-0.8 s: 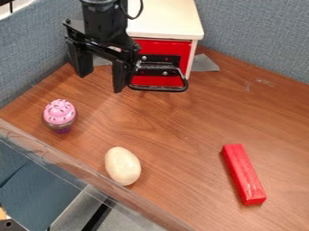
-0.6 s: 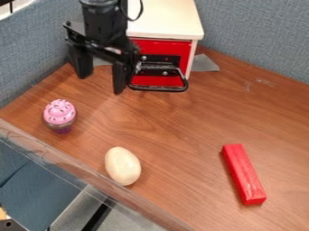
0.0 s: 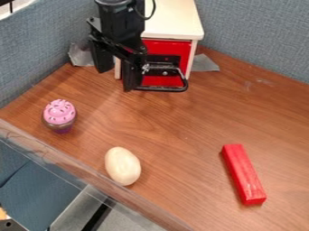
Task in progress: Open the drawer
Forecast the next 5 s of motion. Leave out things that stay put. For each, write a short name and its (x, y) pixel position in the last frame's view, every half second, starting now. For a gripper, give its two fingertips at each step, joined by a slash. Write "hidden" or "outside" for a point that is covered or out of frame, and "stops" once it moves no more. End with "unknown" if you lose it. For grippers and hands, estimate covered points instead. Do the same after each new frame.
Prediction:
black robot gripper: (106, 70)/(129, 90) (125, 72)/(144, 92) (141, 74)/(158, 95) (152, 77)/(167, 99) (156, 77)/(169, 98) (157, 80)/(169, 101) (158, 83)/(168, 103) (162, 89)/(167, 100) (167, 95)/(168, 99) (167, 100)/(168, 104) (168, 105)/(170, 109)

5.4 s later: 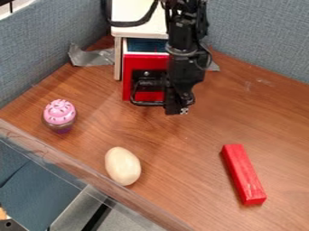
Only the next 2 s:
red drawer with black handle: (158, 71) (158, 74) (158, 78) (156, 82) (154, 84)
black robot gripper: (171, 109)/(173, 113) (172, 111)/(173, 116) (171, 119)/(172, 124) (168, 127)/(169, 133) (165, 131)/(166, 136)

